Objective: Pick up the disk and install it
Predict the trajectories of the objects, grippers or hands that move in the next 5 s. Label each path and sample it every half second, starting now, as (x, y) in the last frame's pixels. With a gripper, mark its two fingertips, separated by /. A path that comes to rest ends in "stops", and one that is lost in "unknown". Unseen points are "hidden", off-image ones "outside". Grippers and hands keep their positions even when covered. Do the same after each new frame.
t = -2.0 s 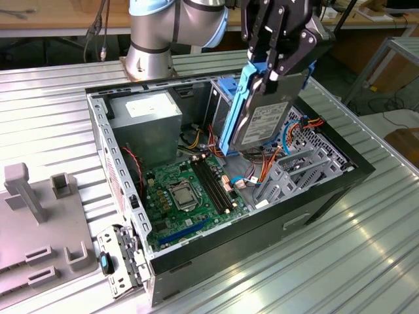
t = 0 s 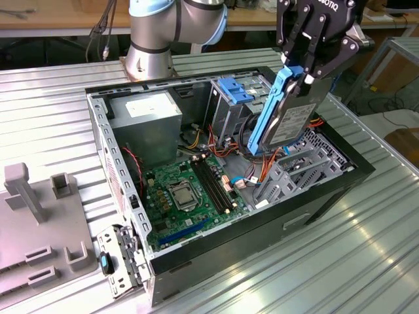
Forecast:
hard drive in blue caddy: (293, 110) (299, 111) (305, 112) (312, 113) (318, 114) (321, 116) (324, 118) (326, 120) (326, 121) (327, 123) (328, 125)
gripper: (291, 81)/(304, 92) (298, 85)/(311, 96) (303, 85)/(316, 96) (310, 86)/(323, 97) (316, 87)/(330, 98) (321, 89)/(334, 100) (324, 91)/(337, 102) (325, 92)/(338, 103) (326, 93)/(339, 104) (328, 95)/(341, 106) (327, 97)/(340, 108)

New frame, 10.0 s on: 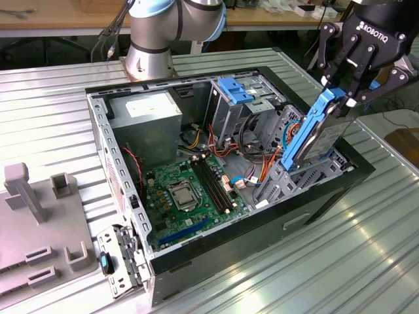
hard drive in blue caddy: (329, 128) (328, 128) (328, 128) (327, 129) (326, 130) (325, 131) (324, 133) (323, 134) (321, 136) (320, 137) (318, 139)
gripper: (327, 100)/(340, 111) (327, 100)/(340, 111) (326, 100)/(339, 111) (326, 101)/(339, 112) (325, 103)/(338, 114) (324, 104)/(337, 115) (323, 106)/(336, 117) (322, 107)/(334, 118) (320, 110)/(333, 121) (319, 112)/(331, 123) (318, 114)/(330, 125)

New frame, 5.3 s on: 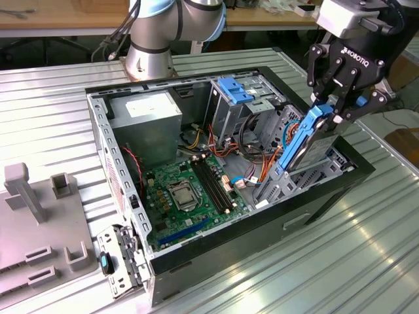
hard drive in blue caddy: (318, 140) (317, 141) (316, 143) (315, 144) (314, 145) (313, 146) (311, 148) (310, 150) (309, 151) (308, 152) (306, 154)
gripper: (317, 115)/(329, 126) (316, 116)/(328, 127) (315, 117)/(327, 128) (315, 119)/(326, 130) (313, 121)/(325, 131) (312, 122)/(324, 133) (311, 124)/(322, 135) (309, 127)/(320, 138) (308, 128)/(319, 139) (307, 130)/(318, 141) (306, 132)/(317, 143)

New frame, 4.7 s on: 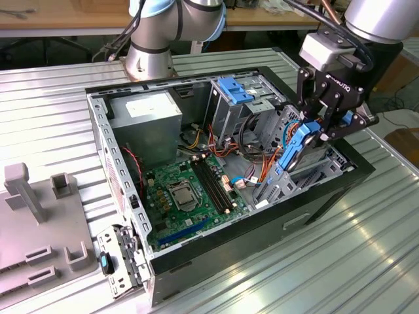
hard drive in blue caddy: (307, 153) (306, 154) (304, 156) (303, 158) (302, 159) (301, 161) (301, 162) (300, 163) stops
gripper: (307, 131)/(317, 142) (305, 133)/(316, 144) (304, 135)/(315, 145) (303, 136)/(313, 147) (302, 138)/(312, 149) (301, 140)/(311, 151) (300, 142)/(310, 153) (299, 143)/(309, 154) (299, 143)/(309, 154) (298, 145)/(308, 155) (297, 146)/(307, 157)

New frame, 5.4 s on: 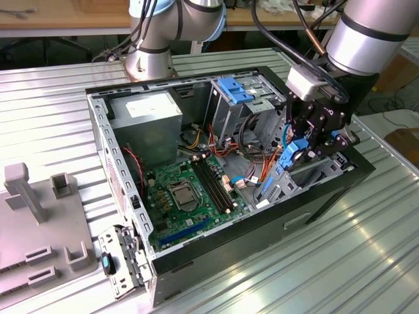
hard drive in blue caddy: (297, 166) (297, 166) (297, 166) (297, 166) (293, 171) (289, 176) stops
gripper: (297, 146)/(306, 157) (297, 146)/(306, 157) (297, 146)/(306, 157) (297, 146)/(306, 157) (296, 146)/(307, 158) (295, 145)/(308, 159) (296, 146)/(307, 158) (302, 150)/(304, 153) (309, 149)/(309, 149) (313, 148)/(313, 148) (313, 148)/(313, 148)

